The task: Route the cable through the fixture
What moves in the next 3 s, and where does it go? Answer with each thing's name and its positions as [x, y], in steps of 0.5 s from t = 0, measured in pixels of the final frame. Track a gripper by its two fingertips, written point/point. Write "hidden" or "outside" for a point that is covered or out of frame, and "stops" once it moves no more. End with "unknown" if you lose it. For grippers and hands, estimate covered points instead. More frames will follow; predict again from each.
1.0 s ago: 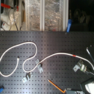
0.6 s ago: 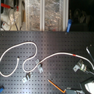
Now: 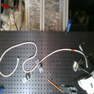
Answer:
white cable with red band: [35, 58] [35, 57] [35, 57] [34, 55] [33, 55] [33, 55] [33, 54]
robot's right gripper: [85, 43]/[86, 42] [82, 42]/[82, 41] [81, 41]/[81, 40] [76, 37]/[76, 37] [75, 38]/[75, 37] [75, 37]/[75, 36] [72, 36]/[72, 35]

